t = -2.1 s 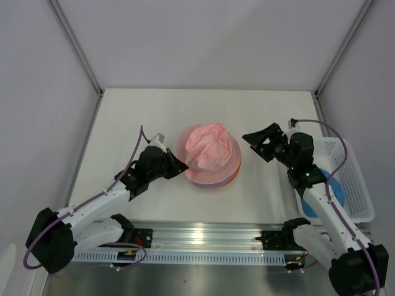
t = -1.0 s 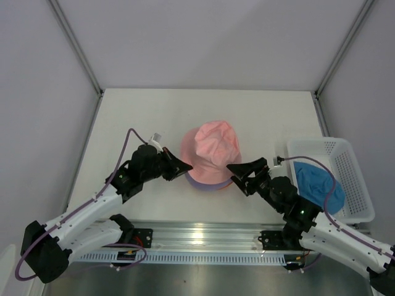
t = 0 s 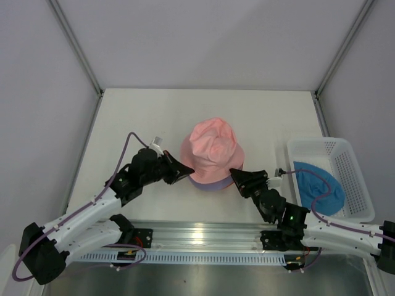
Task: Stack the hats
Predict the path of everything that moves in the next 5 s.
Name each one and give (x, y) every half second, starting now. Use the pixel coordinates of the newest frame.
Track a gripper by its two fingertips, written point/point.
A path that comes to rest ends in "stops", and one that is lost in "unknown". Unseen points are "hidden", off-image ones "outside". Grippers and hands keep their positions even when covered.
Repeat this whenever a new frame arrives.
pink bucket hat: (213, 151) (212, 152) (210, 158) (210, 159) (210, 159) (210, 159) (210, 159) (212, 159) stops
robot's left gripper: (193, 171)/(193, 171) (192, 175)/(192, 175) (194, 180)/(194, 180) (195, 181)/(195, 181) (195, 181)/(195, 181) (195, 181)/(195, 181) (195, 181)/(195, 181) (179, 182)/(190, 176) (168, 148)/(176, 144) (185, 141)/(187, 141) (187, 152)/(187, 152)
robot's right gripper: (231, 169)/(232, 173) (238, 171)/(238, 171) (241, 170)/(241, 171) (242, 164)/(246, 168) (240, 157)/(245, 162) (237, 161)/(243, 166) (238, 164)/(238, 164) (242, 166)/(242, 166) (242, 163)/(242, 163) stops

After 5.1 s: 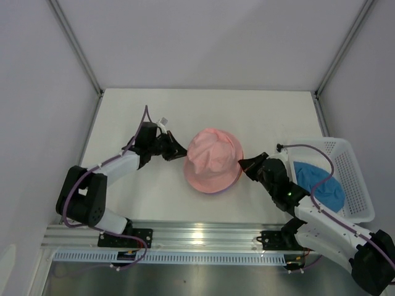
blue bucket hat: (318, 189) (318, 189) (318, 189) (318, 189) (318, 188) (317, 187) (306, 155) (268, 115) (218, 111) (206, 133) (213, 152)
robot's left gripper: (188, 153)/(188, 153) (188, 153)/(188, 153) (170, 145)/(187, 139) (141, 118)/(162, 115) (145, 124)/(165, 121) (146, 125)/(166, 122) (148, 125)/(167, 123) (156, 121)/(171, 119) (163, 132)/(176, 127) (131, 131)/(145, 122) (147, 144)/(158, 135)
robot's right gripper: (241, 161)/(241, 161) (240, 162)/(240, 162) (250, 135)/(266, 146) (325, 151)/(339, 172) (323, 169)/(333, 191) (317, 184)/(320, 191) (329, 152)/(329, 152) (269, 108)/(269, 108) (219, 89)/(219, 89) (210, 136)/(210, 136) (224, 140)/(224, 140)

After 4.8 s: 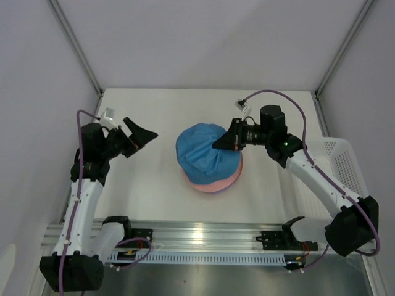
blue bucket hat: (207, 153) (219, 152) (218, 152) (218, 152) (217, 152) (217, 153) (217, 153) (217, 153) (217, 156) (214, 158) (213, 158)
robot's left gripper: (144, 143)/(156, 134) (147, 143)/(159, 135) (153, 145)/(165, 138) (160, 142)/(171, 135) (164, 140)/(174, 134) (181, 141)/(187, 135) (186, 140)/(192, 135) (191, 138)/(193, 136) (190, 142)/(190, 142) (190, 149)/(190, 149) (177, 153)/(190, 147)
robot's right gripper: (213, 145)/(213, 145) (231, 140)/(232, 140) (251, 130)/(263, 134) (250, 151)/(255, 159) (244, 152)/(244, 153) (245, 154)/(245, 154) (245, 155)/(245, 155) (244, 156)/(244, 156) (245, 156)/(245, 156) (240, 160)/(240, 160) (241, 152)/(254, 159)

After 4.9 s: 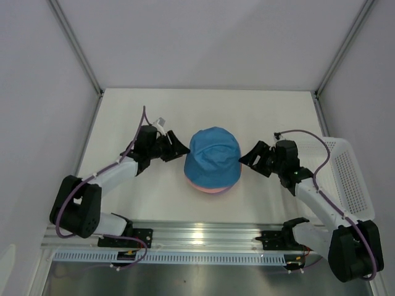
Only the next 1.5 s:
robot's left gripper: (183, 154)/(190, 150) (145, 114)/(166, 111) (109, 144)/(134, 142) (115, 155)/(138, 152)
robot's right gripper: (240, 160)/(250, 166) (269, 112)/(288, 120) (288, 114)/(310, 122) (290, 118)/(312, 126)

